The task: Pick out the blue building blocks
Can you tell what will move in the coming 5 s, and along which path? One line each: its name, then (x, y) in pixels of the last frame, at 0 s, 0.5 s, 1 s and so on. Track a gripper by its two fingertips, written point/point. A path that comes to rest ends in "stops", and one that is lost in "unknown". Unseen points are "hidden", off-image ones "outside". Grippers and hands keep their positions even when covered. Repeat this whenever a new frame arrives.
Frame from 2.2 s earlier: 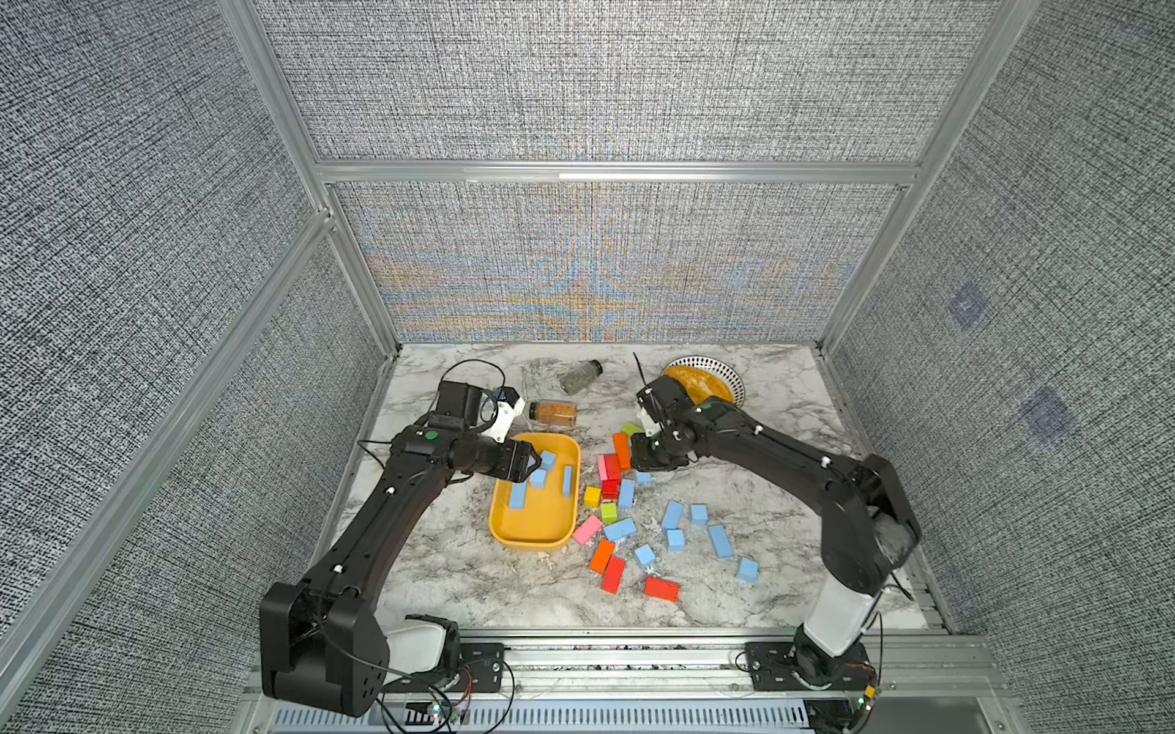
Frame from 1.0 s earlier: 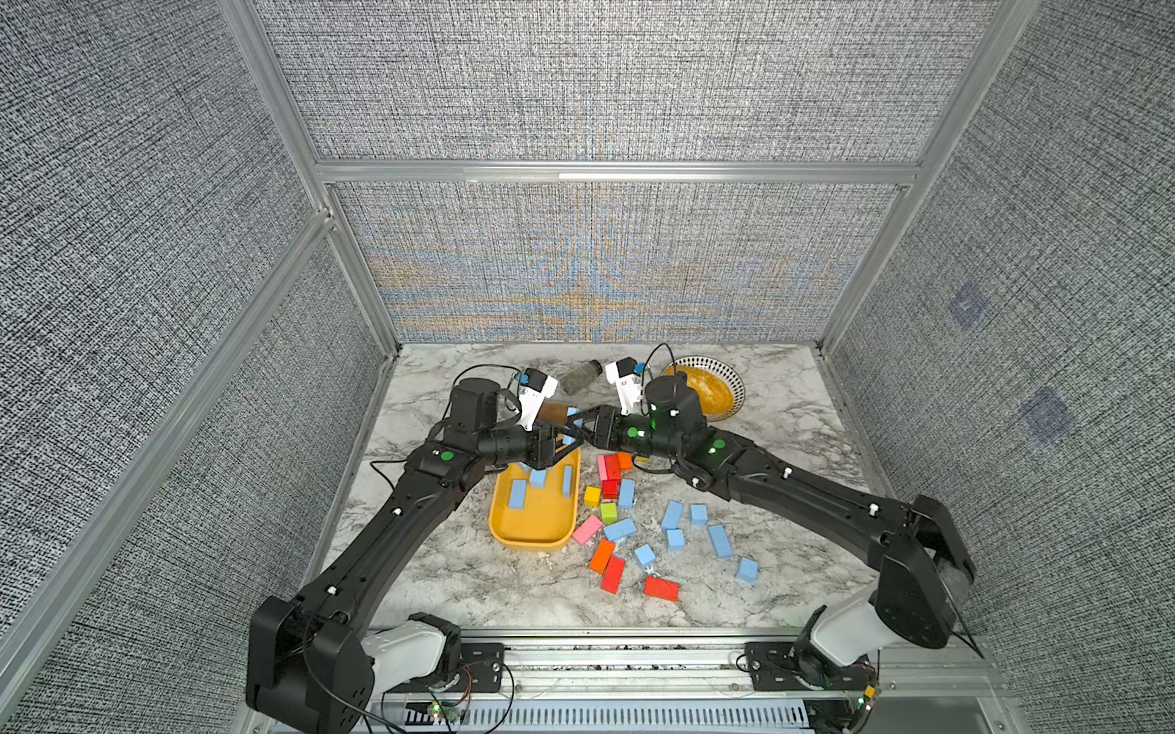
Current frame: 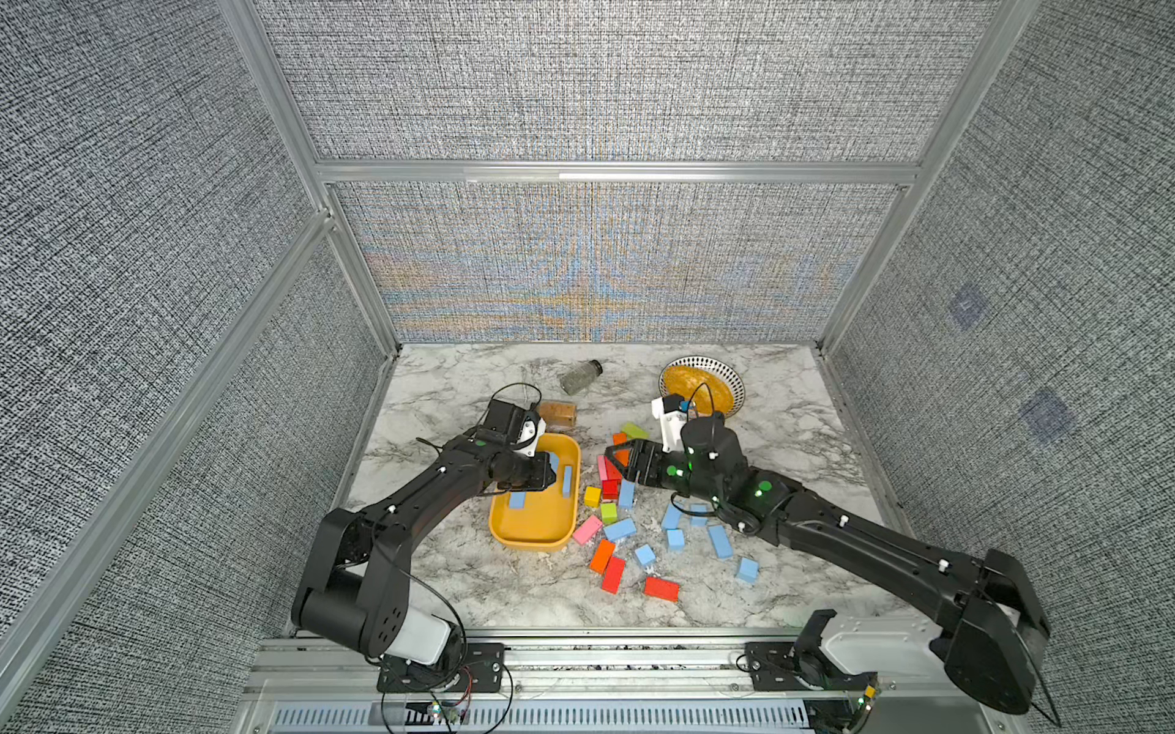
long blue block: (626, 494) (626, 494) (626, 494) (626, 494) (626, 494) (626, 494) (629, 494) (623, 461) (620, 419) (622, 420) (626, 432)
robot's left gripper: (548, 478)/(554, 478) (544, 476)/(563, 477) (525, 461)/(549, 462) (504, 464)/(529, 461) (488, 467)/(514, 462) (483, 467)/(509, 461) (481, 465)/(507, 459) (515, 444)/(537, 444) (582, 415)/(593, 435) (608, 417)/(614, 448) (631, 434)/(631, 460)
robot's right gripper: (607, 450)/(628, 455) (616, 463)/(637, 469) (636, 462)/(660, 471) (626, 493)/(652, 499) (612, 494)/(631, 496) (625, 491)/(645, 493) (624, 488)/(636, 490) (608, 446)/(618, 447) (613, 411)/(619, 404) (618, 437)/(619, 422) (622, 448)/(620, 433)

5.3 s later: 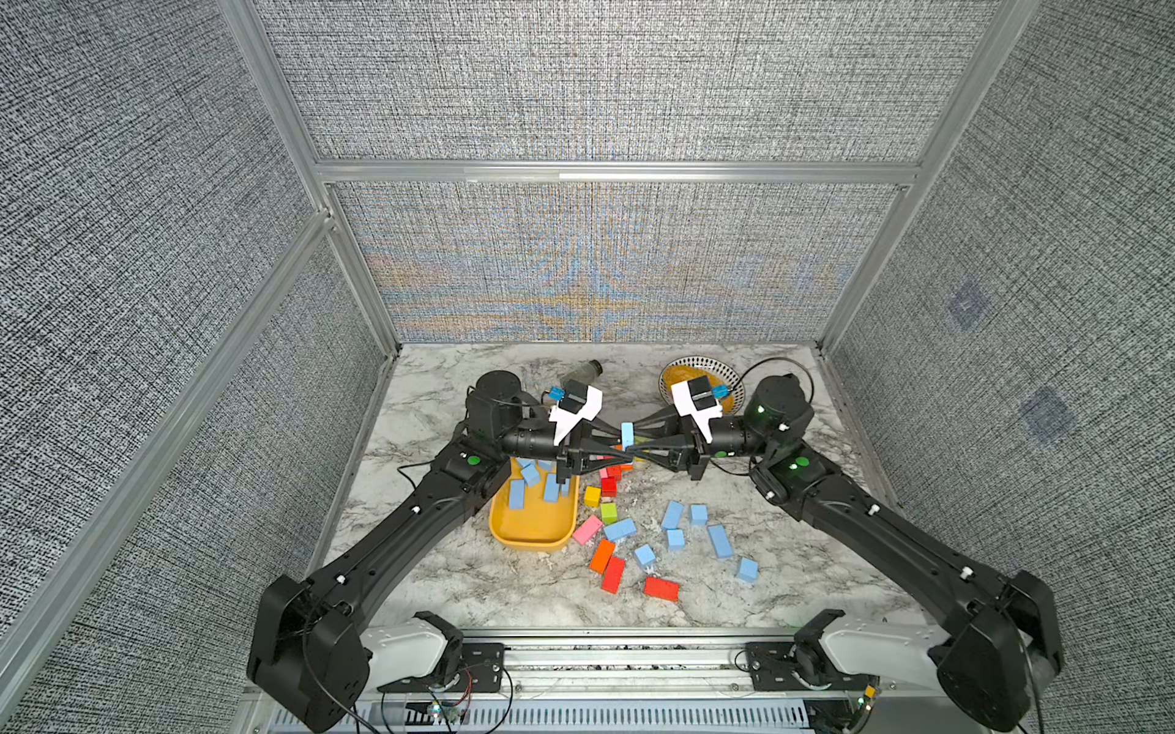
long blue block: (628, 439) (606, 431) hidden hidden (531, 505) hidden hidden hidden hidden (531, 505) (531, 505)
long blue block: (621, 530) (621, 530) (621, 530) (621, 530) (621, 530) hidden hidden hidden hidden hidden (548, 507)
robot's left gripper: (631, 441)/(631, 453) (602, 435)/(610, 445) (542, 493)/(555, 496) (531, 507)/(544, 509) (524, 488)/(552, 493) (586, 492)/(604, 512) (622, 528)/(634, 548) (616, 522)/(630, 545) (616, 524)/(623, 535) (595, 495)/(605, 503) (542, 499)/(555, 501)
robot's right gripper: (626, 448)/(624, 431) (636, 449)/(654, 407) (618, 482)/(644, 449) (618, 493)/(646, 463) (632, 477)/(668, 457) (678, 466)/(718, 472) (679, 467)/(719, 473) (673, 463)/(714, 468) (667, 464)/(706, 468) (658, 461)/(699, 466) (634, 459)/(675, 462)

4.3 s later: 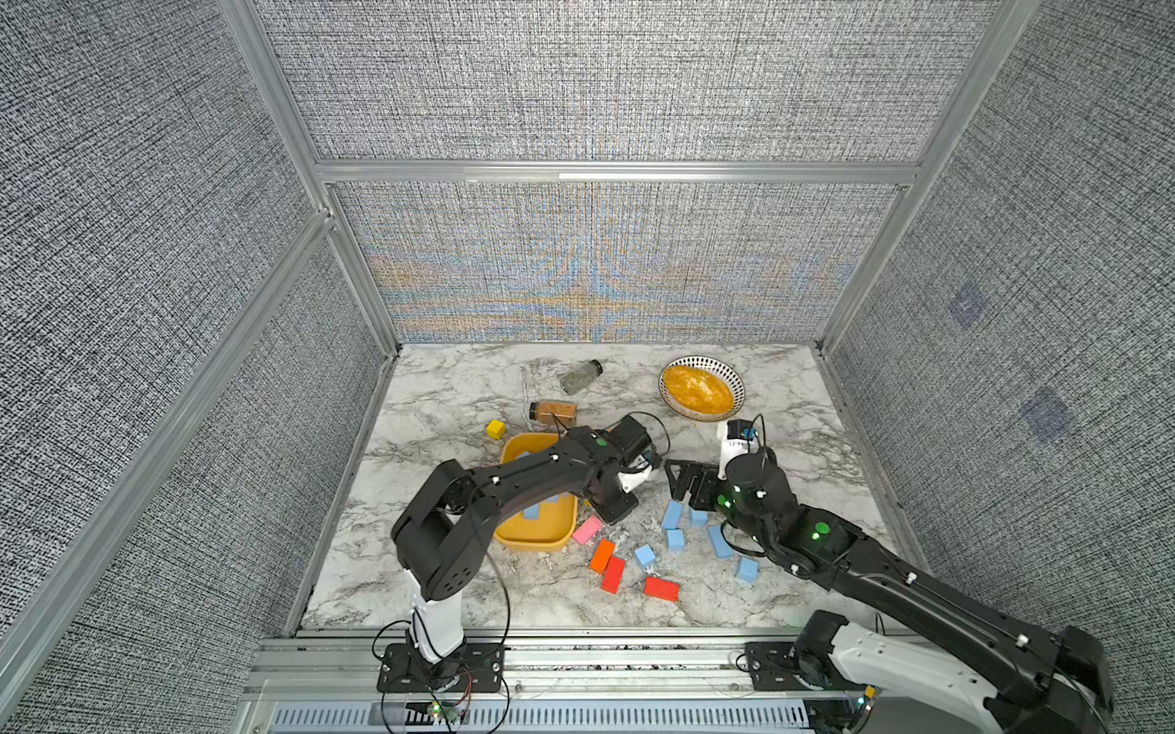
long blue block: (672, 514) (672, 514) (672, 514) (672, 514) (672, 514) (672, 514) (671, 513) (656, 495) (605, 442) (587, 436) (583, 446)
robot's left gripper: (613, 507)/(621, 517) (547, 498)/(560, 502) (541, 510)/(554, 512) (534, 513)/(562, 516) (531, 474)/(563, 481) (510, 471)/(543, 476) (498, 474)/(530, 475) (502, 459)/(533, 463) (550, 430)/(568, 453) (573, 440)/(581, 475) (584, 442)/(589, 472)
robot's right gripper: (666, 463)/(707, 468) (638, 460)/(679, 464) (629, 459)/(671, 461) (623, 460)/(665, 459) (633, 480)/(670, 479) (651, 514)/(676, 519) (657, 510)/(681, 517) (654, 485)/(667, 488) (597, 438)/(605, 431) (583, 445)/(584, 431) (581, 455)/(580, 440)

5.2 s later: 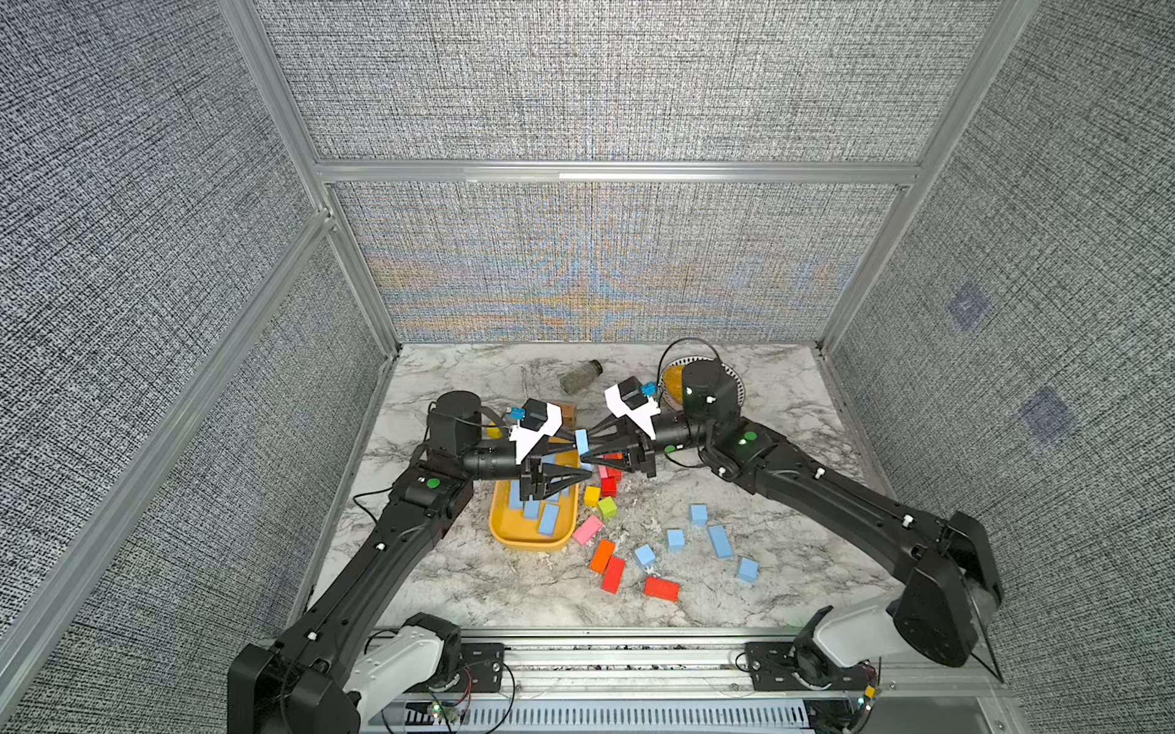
long blue block: (582, 448) (572, 446) (562, 443) (556, 442) hidden hidden (556, 461) stops
small blue cube: (698, 514) (698, 514) (698, 514) (698, 514) (698, 514) (698, 514) (698, 514) (698, 514) (697, 515) (653, 488) (589, 476)
robot's left gripper: (586, 443)/(591, 472) (588, 447)/(591, 461) (570, 432)/(579, 441) (553, 458)/(565, 460) (552, 465)/(565, 465) (545, 459)/(571, 459) (511, 451)/(545, 454) (515, 463)/(547, 467) (511, 468)/(542, 473) (524, 462)/(551, 479) (558, 458)/(570, 496)
robot's right gripper: (581, 456)/(579, 441) (581, 459)/(578, 439) (592, 449)/(601, 416) (608, 438)/(629, 420) (612, 453)/(635, 439) (612, 445)/(638, 434) (642, 455)/(666, 457) (679, 503)/(706, 508) (682, 517)/(706, 520) (663, 482)/(676, 483) (585, 480)/(592, 479)

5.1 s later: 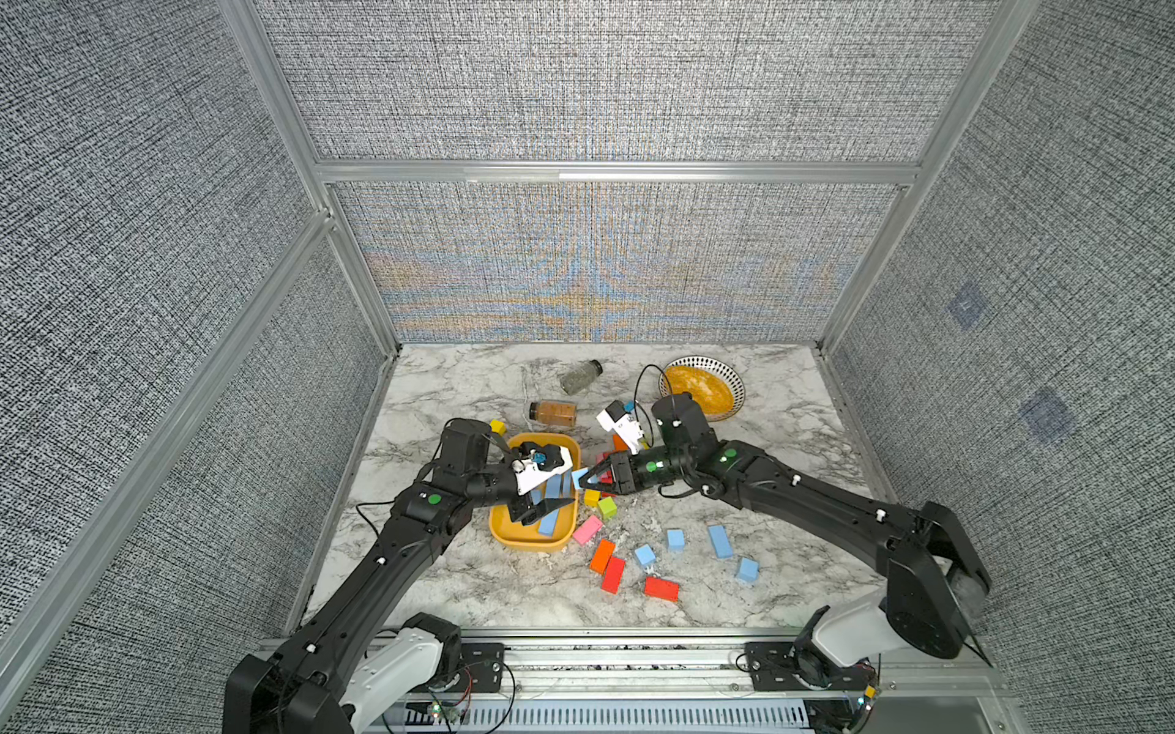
small blue cube: (580, 477) (578, 477) (562, 484) (561, 498) (563, 508) (559, 519) stops
robot's left gripper: (561, 459)/(572, 498) (573, 466)/(577, 492) (564, 474)/(568, 490) (551, 500)/(553, 515) (563, 503)/(563, 518) (565, 479)/(568, 505) (587, 471)/(589, 501) (637, 519)/(618, 548) (658, 546)/(631, 565) (653, 553)/(634, 563) (660, 539)/(647, 548)
robot's right gripper: (580, 483)/(586, 482) (564, 488)/(570, 486) (601, 456)/(619, 452) (610, 460)/(632, 460) (619, 471)/(641, 471) (628, 477)/(652, 479) (644, 486)/(669, 493) (677, 477)/(702, 491) (686, 490)/(710, 505) (699, 495)/(720, 510) (689, 485)/(709, 500)

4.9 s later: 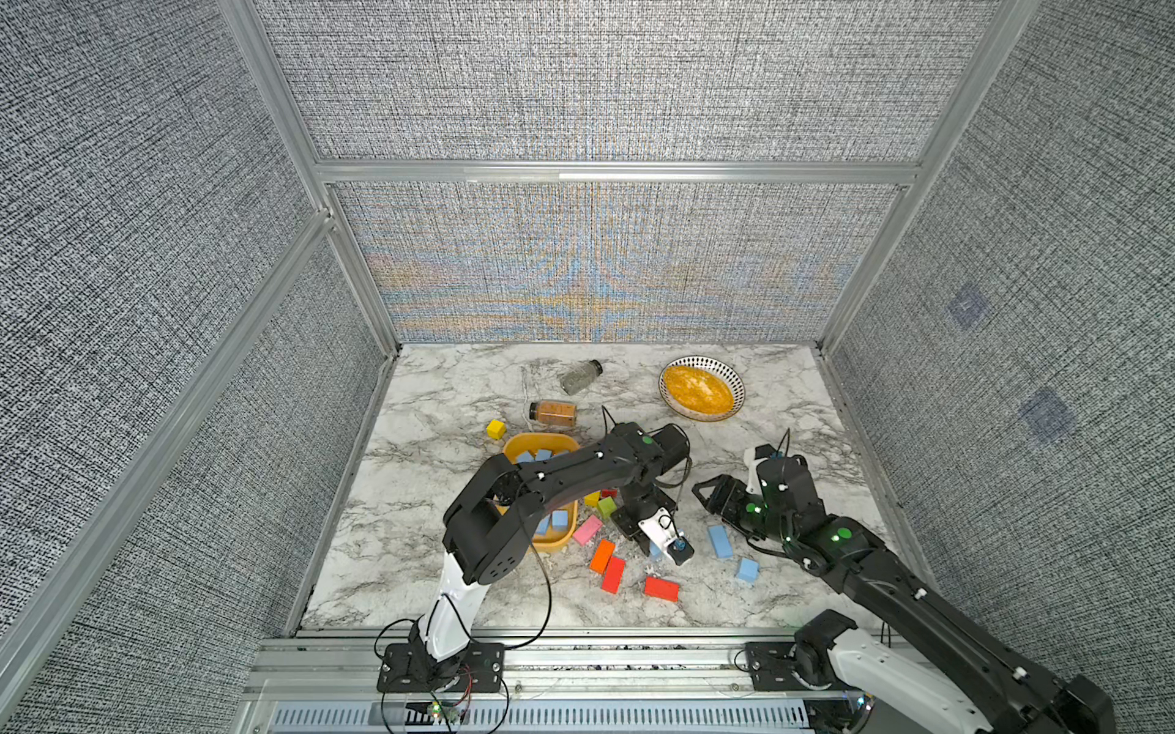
small blue cube: (652, 547) hidden (540, 479) stops
small blue cube: (676, 538) (676, 538) (676, 538) (676, 538) (676, 538) (676, 538) (676, 538) (672, 541) (630, 503) (551, 453) (556, 455)
robot's left gripper: (661, 543)/(648, 552) (592, 501)/(585, 516) (555, 469)/(558, 481) (533, 458)/(543, 480) (522, 442)/(541, 465) (501, 462)/(537, 476) (505, 460)/(541, 472) (498, 462)/(534, 473) (486, 462)/(524, 469) (462, 462)/(503, 463) (458, 465)/(498, 464)
robot's right gripper: (693, 488)/(714, 503) (620, 447)/(639, 457) (596, 445)/(615, 451) (603, 459)/(622, 466) (601, 457)/(621, 464) (648, 509)/(674, 513) (658, 528)/(687, 532) (663, 538)/(676, 539) (618, 498)/(632, 498) (535, 447)/(548, 447) (536, 436)/(561, 436)

